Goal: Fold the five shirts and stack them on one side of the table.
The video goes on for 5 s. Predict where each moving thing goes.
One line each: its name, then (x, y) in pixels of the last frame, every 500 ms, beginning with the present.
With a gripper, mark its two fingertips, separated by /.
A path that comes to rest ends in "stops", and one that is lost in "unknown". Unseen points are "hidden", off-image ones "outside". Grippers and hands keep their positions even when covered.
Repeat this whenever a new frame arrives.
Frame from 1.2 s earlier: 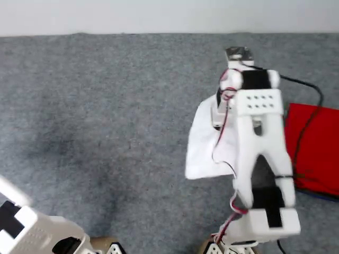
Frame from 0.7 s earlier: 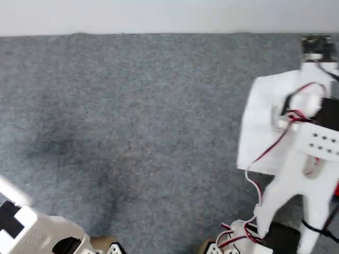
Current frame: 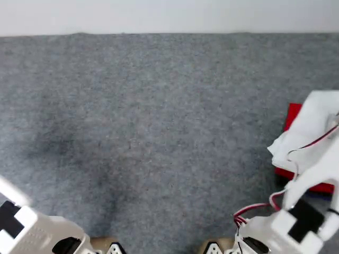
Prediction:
folded white shirt: (319, 141) (319, 145) (319, 147) stops
left gripper: outside outside outside outside outside outside (52, 126)/(57, 126) (76, 132)/(81, 132) (95, 145)/(99, 145) (100, 156)/(104, 156) (102, 167)/(106, 167)
right gripper: (332, 134)/(335, 138) (327, 134)/(334, 141) outside outside outside outside (325, 133)/(331, 138) (275, 146)/(280, 149) (237, 159)/(242, 159) (229, 172)/(233, 172) (226, 184)/(230, 184)

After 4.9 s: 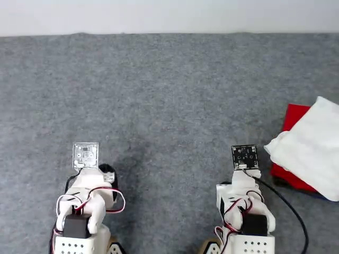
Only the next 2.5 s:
left gripper: (102, 165)/(105, 165) (103, 174)/(106, 174) stops

